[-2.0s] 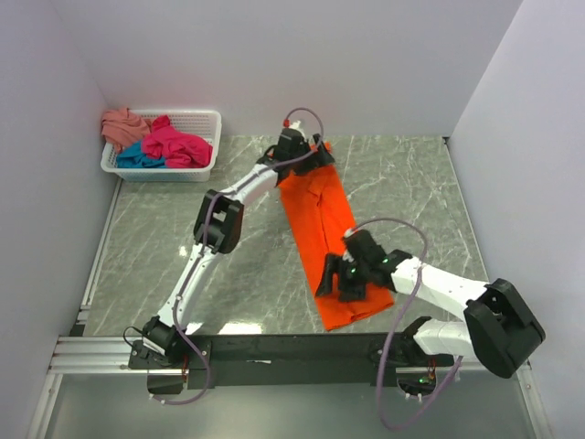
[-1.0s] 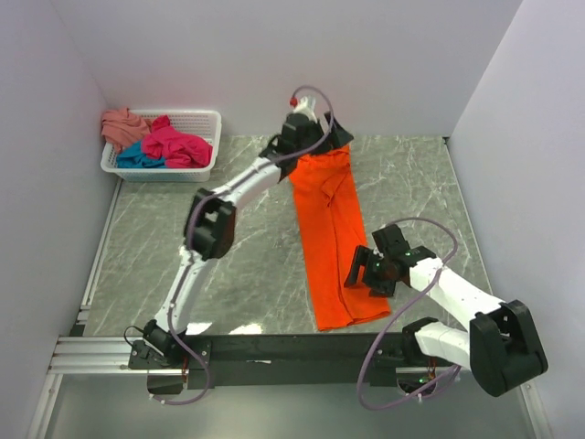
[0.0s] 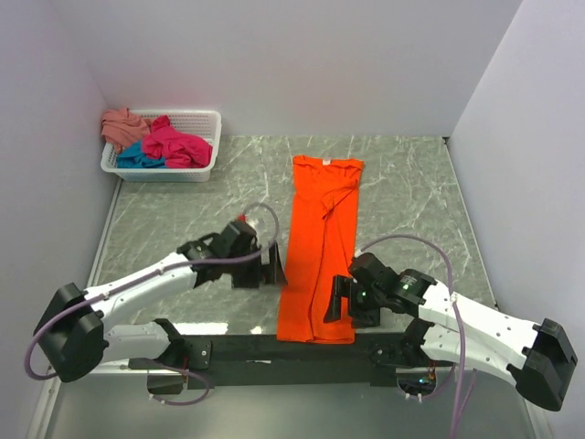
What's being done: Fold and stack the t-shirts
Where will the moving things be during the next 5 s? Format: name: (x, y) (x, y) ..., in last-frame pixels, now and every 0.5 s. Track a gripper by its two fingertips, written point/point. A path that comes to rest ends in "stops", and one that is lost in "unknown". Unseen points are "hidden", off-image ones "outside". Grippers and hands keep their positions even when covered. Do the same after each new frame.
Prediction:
orange t-shirt: (322, 251) (322, 251) (322, 247) (324, 229) (324, 215) (324, 213) (324, 211) (324, 211) (324, 211) (323, 212) (320, 223)
robot's left gripper: (259, 285)/(286, 282) (273, 336)/(288, 336) (286, 336)/(286, 336) (295, 283)/(295, 283) (300, 222)/(300, 222) (301, 212)/(302, 212) (290, 199)/(316, 196) (272, 250)/(295, 246) (290, 264)/(296, 263) (288, 266)/(288, 266) (283, 281)/(283, 281)
robot's right gripper: (325, 320)/(350, 325) (335, 337)/(357, 342) (345, 342)/(345, 343) (350, 290)/(350, 290) (349, 232)/(349, 232) (343, 222)/(343, 222) (335, 204)/(354, 213) (342, 258)/(356, 266) (344, 260)/(347, 262) (343, 263)/(343, 263) (345, 279)/(345, 279)

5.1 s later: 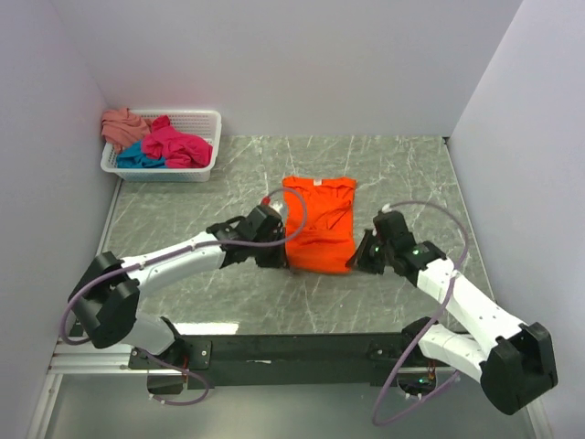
orange t-shirt: (320, 225) (321, 207) (320, 202) (318, 198) (318, 198) (324, 198) (351, 199) (396, 234) (423, 245) (431, 241) (431, 241)
robot's left gripper: (288, 266)/(288, 266) (296, 190)/(296, 190) (292, 175)/(292, 175) (269, 170)/(295, 164) (257, 210)/(283, 202) (251, 222)/(277, 213) (244, 215)/(271, 206) (244, 215)/(271, 206) (240, 211)/(267, 201) (231, 210)/(258, 199) (220, 197)/(247, 183)
robot's right gripper: (348, 264)/(348, 264) (355, 202)/(355, 202) (347, 181)/(347, 181) (341, 177)/(357, 186) (335, 196)/(352, 201) (345, 198)/(345, 198) (375, 196)/(375, 196) (422, 249)/(422, 249) (452, 249)/(453, 250) (454, 234)/(479, 238) (440, 180)/(468, 195)

